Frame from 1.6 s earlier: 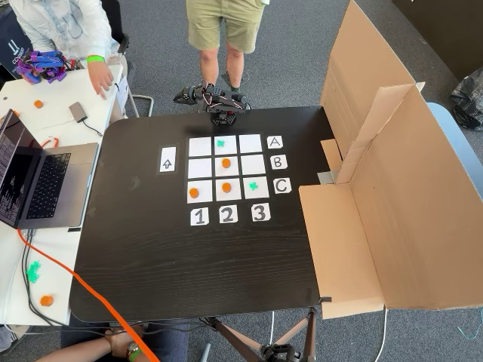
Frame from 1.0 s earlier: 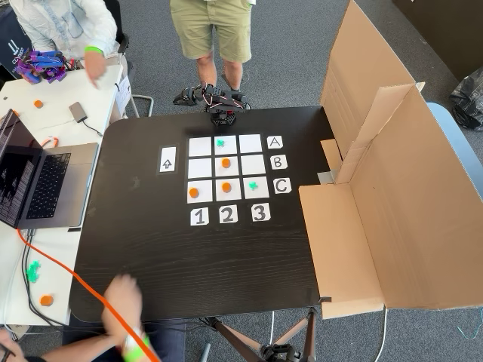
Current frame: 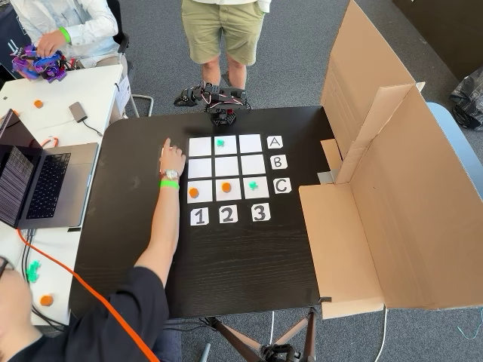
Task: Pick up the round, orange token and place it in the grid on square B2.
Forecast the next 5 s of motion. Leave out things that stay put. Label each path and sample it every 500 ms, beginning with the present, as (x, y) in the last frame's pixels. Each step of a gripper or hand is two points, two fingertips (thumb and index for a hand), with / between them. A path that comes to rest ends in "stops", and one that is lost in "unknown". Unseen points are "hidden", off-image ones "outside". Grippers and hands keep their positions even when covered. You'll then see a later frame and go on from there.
round orange token: hidden hidden hidden (167, 152) (167, 152) (167, 152) (167, 152) (167, 152) (167, 151) (165, 147) (157, 137)
black robot gripper: (174, 103)/(175, 105) (163, 101)/(171, 106) (152, 98)/(167, 107) (145, 108)/(165, 114) (146, 134)/(168, 130) (149, 152)/(170, 141) (151, 158)/(172, 147) (156, 158)/(172, 150) (163, 155)/(172, 150) (161, 152)/(169, 147) (152, 142)/(161, 139)
hand with wristwatch: (171, 150)/(168, 139) (173, 223)/(167, 212) (175, 295)/(165, 286) (178, 338)/(167, 327) (180, 335)/(175, 322) (181, 333)/(178, 320) stops
hand with green wristband on the right: (41, 50)/(38, 56) (29, 46)/(26, 52) (16, 43)/(14, 49) (8, 44)/(6, 51) (5, 53)/(2, 60) (5, 60)/(2, 67) (5, 64)/(2, 71) (5, 65)/(1, 72) (5, 65)/(1, 73) (5, 61)/(1, 68) (5, 52)/(1, 59)
bare hand on the left: (23, 69)/(29, 78) (19, 65)/(20, 75) (16, 61)/(11, 71) (13, 63)/(5, 74) (12, 74)/(4, 85) (15, 82)/(6, 93) (16, 86)/(7, 97) (16, 87)/(8, 98) (15, 86)/(10, 98) (13, 83)/(7, 94) (9, 74)/(3, 84)

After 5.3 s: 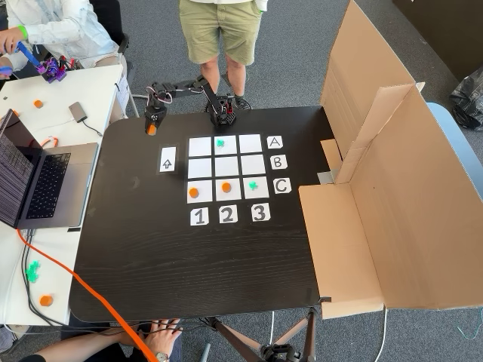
round orange token: (152, 130) (150, 119) (188, 138) (220, 151) (222, 161) stops
black robot gripper: (146, 134)/(155, 133) (145, 122)/(152, 123) (184, 142)/(190, 141) (220, 156)/(222, 153) (221, 167)/(223, 163) (223, 174)/(224, 163) (221, 174)/(221, 160) (202, 151)/(204, 141) (170, 109)/(172, 109) (165, 94)/(167, 96) (172, 99)/(174, 101)
hand with green wristband on the right: (5, 47)/(1, 53) (6, 43)/(1, 49) (18, 41)/(11, 41) (26, 48)/(17, 52) (30, 55)/(22, 61) (30, 55)/(22, 61) (28, 51)/(20, 56) (28, 44)/(20, 49) (34, 42)/(28, 48) (39, 49)/(34, 56) (44, 53)/(39, 59)
bare hand on the left: (8, 69)/(1, 78) (7, 66)/(1, 74) (17, 70)/(12, 80) (30, 78)/(26, 87) (35, 84)/(32, 94) (36, 85)/(32, 95) (34, 83)/(29, 93) (27, 74)/(22, 85) (18, 65)/(14, 75) (24, 65)/(21, 76) (28, 69)/(27, 76)

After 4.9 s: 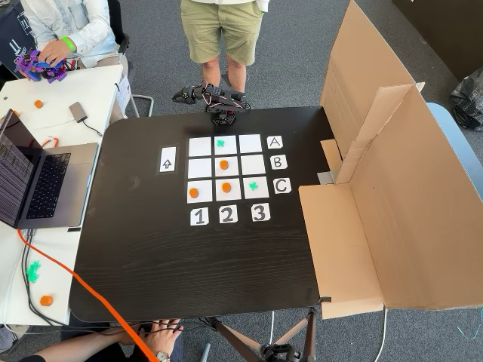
hand with wristwatch: (183, 327)/(180, 320) (183, 327)/(180, 320) (183, 326)/(179, 320) (170, 337)/(165, 331) (167, 350)/(161, 344) (166, 345)/(158, 341) (163, 339)/(153, 337) stops
hand with green wristband on the right: (44, 55)/(38, 61) (47, 45)/(40, 48) (74, 57)/(73, 61) (84, 61)/(85, 66) stops
bare hand on the left: (27, 72)/(27, 79) (32, 57)/(26, 64) (35, 19)/(29, 18) (39, 3)/(33, 0) stops

